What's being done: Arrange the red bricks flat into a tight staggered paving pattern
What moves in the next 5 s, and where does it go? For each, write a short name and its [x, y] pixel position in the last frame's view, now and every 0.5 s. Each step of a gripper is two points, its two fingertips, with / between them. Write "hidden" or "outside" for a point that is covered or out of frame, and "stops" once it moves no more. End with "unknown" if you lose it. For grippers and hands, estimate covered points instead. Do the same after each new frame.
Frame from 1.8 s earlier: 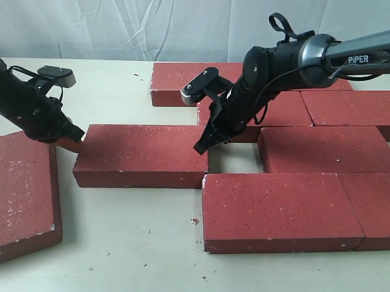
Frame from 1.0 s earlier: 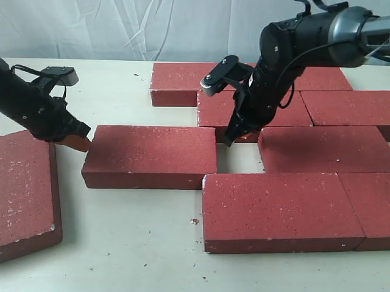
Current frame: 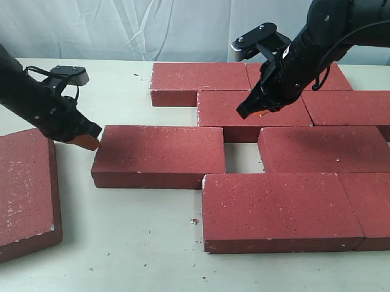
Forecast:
red brick: [161, 156] [161, 156] [166, 156] [176, 156] [190, 157] [201, 157] stops
robot's left gripper: [98, 148]/[98, 148] [92, 148]/[92, 148] [101, 154]/[101, 154] [114, 155]/[114, 155] [128, 159]/[128, 159] [138, 161]/[138, 161] [141, 161]/[141, 162] [139, 162]/[139, 162] [135, 157]/[135, 157] [101, 127]/[101, 127] [14, 106]/[14, 106]
robot's right gripper: [256, 112]/[256, 112] [256, 112]/[256, 112] [255, 113]/[255, 113] [255, 113]/[255, 113] [255, 113]/[255, 113] [255, 113]/[255, 113] [255, 112]/[255, 112] [255, 112]/[255, 112] [255, 112]/[255, 112] [246, 112]/[246, 112] [113, 164]/[113, 164]

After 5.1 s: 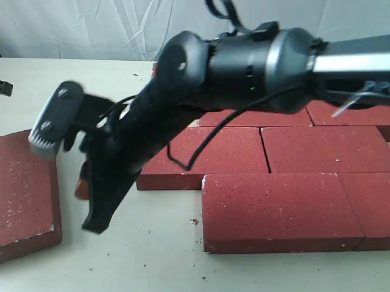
red brick: [18, 190] [18, 190] [20, 185] [23, 175] [36, 152] [65, 129] [73, 133] [73, 133] [73, 133] [73, 133] [76, 129]
robot's left gripper: outside [3, 112]/[3, 112] [23, 123]/[23, 123] [31, 131]/[31, 131] [14, 113]/[14, 113] [14, 115]/[14, 115] [12, 116]/[13, 116] [7, 113]/[7, 113] outside [9, 127]/[9, 127] [22, 125]/[22, 125]
robot's right gripper: [80, 195]/[80, 195] [32, 275]/[32, 275] [35, 268]/[35, 268] [45, 249]/[45, 249] [95, 166]/[95, 166] [128, 129]/[128, 129] [147, 112]/[147, 112] [174, 139]/[174, 139] [117, 136]/[117, 136] [95, 154]/[95, 154] [97, 146]/[97, 146]

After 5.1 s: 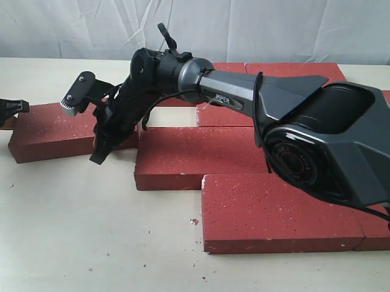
red brick: [77, 128] [77, 128] [78, 128] [81, 123] [81, 118] [85, 115] [91, 114] [94, 114] [103, 114] [104, 118] [104, 118]
robot's left gripper: [21, 125]/[21, 125] [15, 123]/[15, 123] [23, 125]/[24, 125] [34, 120]/[34, 120] [34, 116]/[34, 116] [34, 105]/[34, 105] [43, 103]/[43, 103] [47, 102]/[47, 102] [51, 103]/[51, 103] [43, 104]/[43, 104] [35, 97]/[35, 97]
robot's right gripper: [97, 146]/[97, 146] [111, 90]/[111, 90] [148, 113]/[148, 113] [141, 114]/[141, 114] [144, 115]/[144, 115] [142, 102]/[142, 102] [149, 110]/[149, 110] [155, 113]/[155, 113] [169, 104]/[169, 104] [192, 93]/[192, 93] [231, 106]/[231, 106]

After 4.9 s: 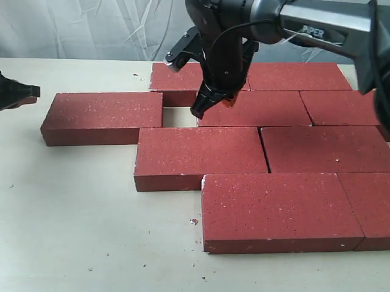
red brick: [104, 118] [104, 118] [104, 118] [104, 118] [104, 118] [108, 118] [117, 118] [128, 118] [136, 117] [141, 116] [141, 116]
robot's left gripper: [38, 97]/[38, 97] [28, 98]/[28, 98] [48, 107]/[48, 107] [42, 104]/[42, 104] [43, 113]/[43, 113] [52, 112]/[52, 112] [62, 113]/[62, 113] [76, 111]/[76, 111] [88, 108]/[88, 108] [91, 109]/[91, 109] [91, 110]/[91, 110]
robot's right gripper: [228, 106]/[228, 106] [264, 89]/[264, 89] [263, 85]/[263, 85] [260, 82]/[260, 82] [257, 81]/[257, 81] stops

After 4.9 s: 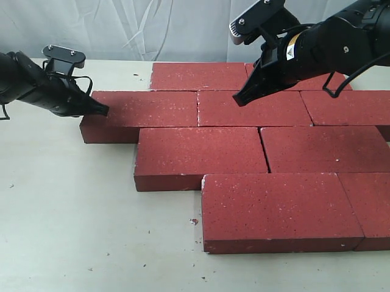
robot's left gripper: [91, 110]/[91, 110] [83, 112]/[83, 112] [77, 108]/[77, 108] [78, 87]/[78, 87] [59, 75]/[59, 75] outside outside outside outside outside outside
robot's right gripper: [256, 79]/[256, 79] [256, 79]/[256, 79] [256, 79]/[256, 79] [244, 60]/[244, 60] [313, 93]/[313, 93] outside outside outside outside outside outside

